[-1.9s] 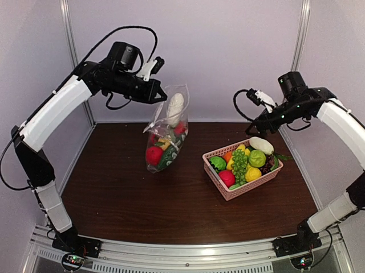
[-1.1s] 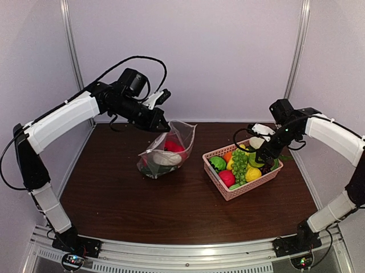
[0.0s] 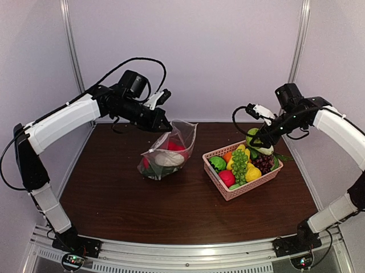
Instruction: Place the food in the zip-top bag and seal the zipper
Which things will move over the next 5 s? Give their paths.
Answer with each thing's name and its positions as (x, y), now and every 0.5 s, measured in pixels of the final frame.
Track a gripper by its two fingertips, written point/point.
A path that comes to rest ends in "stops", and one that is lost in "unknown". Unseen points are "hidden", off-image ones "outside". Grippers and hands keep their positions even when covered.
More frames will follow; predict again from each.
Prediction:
clear zip-top bag: (169, 151) (169, 151) (165, 156) (167, 155) (168, 154) (168, 154) (167, 154) (163, 144) (165, 155) (167, 156) (167, 157)
green apple: (255, 138) (201, 120) (184, 132) (189, 132) (193, 127) (189, 137) (176, 137) (162, 142) (158, 153) stops
small white radish: (169, 159) (170, 159) (168, 160) (168, 164) (168, 164) (169, 164) (168, 163) (163, 157) (162, 168) stops
robot's left gripper: (171, 130)/(171, 130) (173, 129)/(173, 129) (172, 128)/(173, 128) (172, 127)/(172, 127) (171, 126)/(171, 126) (171, 126)/(171, 126) (170, 127)/(170, 127) (165, 124)/(165, 124) (164, 128)/(164, 128) (170, 133)/(171, 133) (170, 134)/(170, 134)
robot's right gripper: (251, 144)/(258, 134) (198, 125)/(202, 115) (180, 138)/(185, 129) (188, 136)/(191, 124) (188, 138)/(191, 126) (189, 142)/(192, 129) (173, 142)/(181, 131) (196, 136)/(203, 118) (252, 142)/(264, 132) (258, 148)/(270, 136) (260, 150)/(267, 143)

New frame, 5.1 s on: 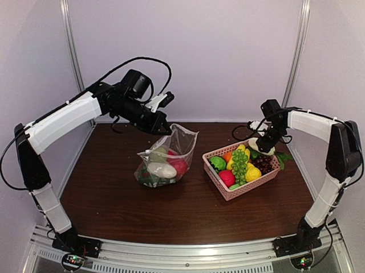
clear zip-top bag: (167, 157) (167, 156) (168, 157) (171, 161) (178, 164) (174, 164) (172, 161) (176, 160) (176, 162) (171, 159) (160, 149)
green apple: (159, 156) (159, 157) (161, 158) (165, 160) (172, 162) (169, 161) (167, 159) (169, 162) (169, 162) (164, 157) (152, 146)
white radish with green leaves: (263, 148) (251, 129) (211, 141) (192, 130) (177, 125) (181, 142) (179, 141) (177, 147) (179, 150) (178, 152) (167, 148)
small white radish: (162, 170) (164, 169) (166, 168) (170, 170) (177, 174) (175, 172) (173, 170) (173, 175) (174, 175) (169, 170) (155, 160)
robot's left gripper: (170, 134)/(171, 134) (172, 132)/(172, 132) (175, 130)/(175, 130) (179, 132)/(179, 132) (180, 129)/(180, 129) (178, 127)/(178, 127) (176, 127)/(176, 127) (174, 128)/(174, 128) (175, 127)/(175, 127) (175, 127)/(175, 127) (152, 103)/(152, 103)
robot's right gripper: (261, 150)/(268, 142) (248, 123)/(254, 114) (212, 149)/(214, 139) (196, 133)/(194, 123) (178, 127)/(175, 116) (187, 149)/(184, 136) (189, 143)/(191, 125) (194, 128)/(197, 109) (165, 149)/(165, 140) (182, 144)/(183, 138) (236, 96)/(245, 83)

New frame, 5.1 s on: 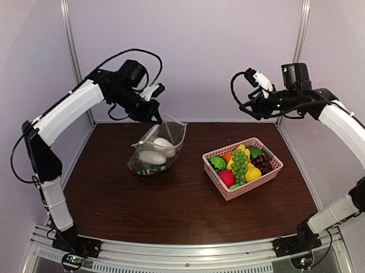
clear zip-top bag: (158, 147) (165, 155) (170, 158) (174, 162) (178, 160) (180, 159) (179, 158) (177, 155) (178, 157) (180, 160) (181, 160)
green apple: (149, 144) (155, 147) (160, 154) (169, 165) (176, 161) (179, 160) (179, 159) (176, 158) stops
white radish with green leaves: (164, 147) (173, 159) (175, 162) (175, 164) (180, 162) (182, 164) (182, 163) (180, 160) (182, 162) (185, 164) (186, 164)
green grape bunch: (240, 166) (240, 166) (240, 166) (240, 166) (240, 166) (240, 166) (240, 166) (241, 155) (235, 122) (208, 115) (193, 134)
small white radish: (152, 158) (157, 164) (162, 169) (167, 175) (174, 175) (177, 177) (176, 175) stops
robot's left gripper: (161, 123)/(162, 123) (169, 135)/(169, 135) (176, 137)/(177, 137) (172, 133)/(172, 133) (172, 134)/(173, 134) (174, 137)/(174, 137) (173, 133)/(173, 133) (170, 128)/(171, 128) (179, 131)/(179, 131) (182, 133)/(183, 133) (182, 130)/(183, 130)
robot's right gripper: (240, 108)/(248, 97) (235, 139)/(243, 129) (198, 137)/(203, 123) (195, 142)/(197, 135) (193, 125)/(193, 123) (226, 127)/(234, 115) (231, 160)/(242, 150) (237, 149)/(238, 148) (237, 102)/(237, 102) (202, 86)/(202, 86) (191, 122)/(192, 118)

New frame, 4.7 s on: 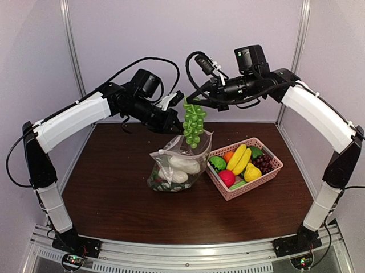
clear zip-top bag: (180, 161) (181, 159) (182, 159) (184, 160) (185, 160) (186, 160) (186, 160) (186, 160) (184, 164) (180, 175) (179, 179)
green apple: (175, 160) (176, 160) (177, 161) (179, 164) (180, 165) (180, 165) (180, 165) (180, 165) (179, 169) (167, 184) (161, 188)
white radish with green leaves: (185, 164) (186, 164) (187, 165) (189, 166) (189, 168) (190, 168) (190, 168) (191, 169) (189, 172) (176, 180) (173, 182)
green grape bunch: (194, 122) (192, 140) (192, 148) (193, 152) (193, 156) (193, 156) (193, 156) (194, 156) (194, 160) (195, 177) (197, 186)
small white radish: (173, 175) (174, 175) (176, 175) (176, 177) (177, 179) (177, 179) (177, 179) (177, 180) (174, 181) (160, 184) (154, 181)
robot's left gripper: (183, 133)/(184, 133) (181, 128)/(181, 128) (182, 129)/(182, 129) (171, 128)/(179, 130) (139, 158)/(147, 171) (154, 154)/(160, 164) (160, 153)/(165, 163) (159, 155)/(165, 167) (160, 161)/(161, 163) (159, 124)/(160, 125) (164, 146)/(164, 146)
robot's right gripper: (189, 100)/(190, 100) (191, 132)/(193, 121) (201, 126)/(206, 108) (202, 130)/(202, 130) (202, 130)/(202, 130) (202, 130)/(202, 130) (202, 131)/(202, 130) (202, 131)/(202, 131) (204, 135)/(204, 135) (219, 120)/(221, 111) (190, 142)/(189, 131)

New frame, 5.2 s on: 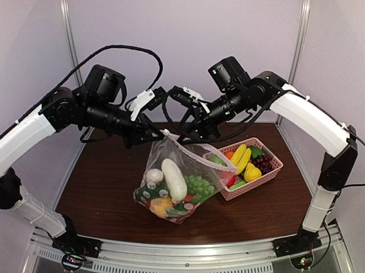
clear zip-top bag: (181, 177) (177, 174) (178, 177) (186, 174) (186, 172) (184, 172) (179, 167) (176, 164) (174, 159) (166, 142) (164, 162)
green apple: (162, 185) (160, 174) (160, 180) (167, 179) (168, 179) (167, 179) (165, 176) (165, 174) (163, 169) (157, 152) (163, 152)
white radish with green leaves: (175, 180) (169, 175) (170, 178) (178, 174) (178, 173) (176, 173) (173, 170) (171, 166) (168, 161) (161, 144) (160, 162)
green grape bunch: (198, 187) (189, 189) (191, 188) (200, 181) (201, 175) (200, 173) (196, 167) (193, 161) (190, 155) (181, 138) (177, 155)
small white radish: (154, 177) (153, 162) (152, 170) (159, 169) (159, 171) (158, 175) (154, 174) (154, 172) (151, 167) (146, 150) (147, 167)
robot's left gripper: (163, 137)/(163, 137) (160, 135)/(160, 135) (163, 138)/(163, 139) (166, 136)/(166, 137) (165, 137)/(165, 137) (165, 139)/(165, 139) (149, 136)/(150, 136) (144, 135)/(144, 135) (142, 135)/(143, 135) (131, 114)/(131, 114) (129, 155)/(134, 158)
robot's right gripper: (178, 143)/(178, 131) (168, 134)/(170, 120) (168, 128)/(171, 115) (164, 131)/(166, 124) (167, 131)/(167, 129) (169, 133)/(169, 132) (180, 132)/(181, 130) (205, 131)/(205, 129) (209, 128)/(210, 127) (193, 111)/(194, 110) (196, 165)/(196, 161)

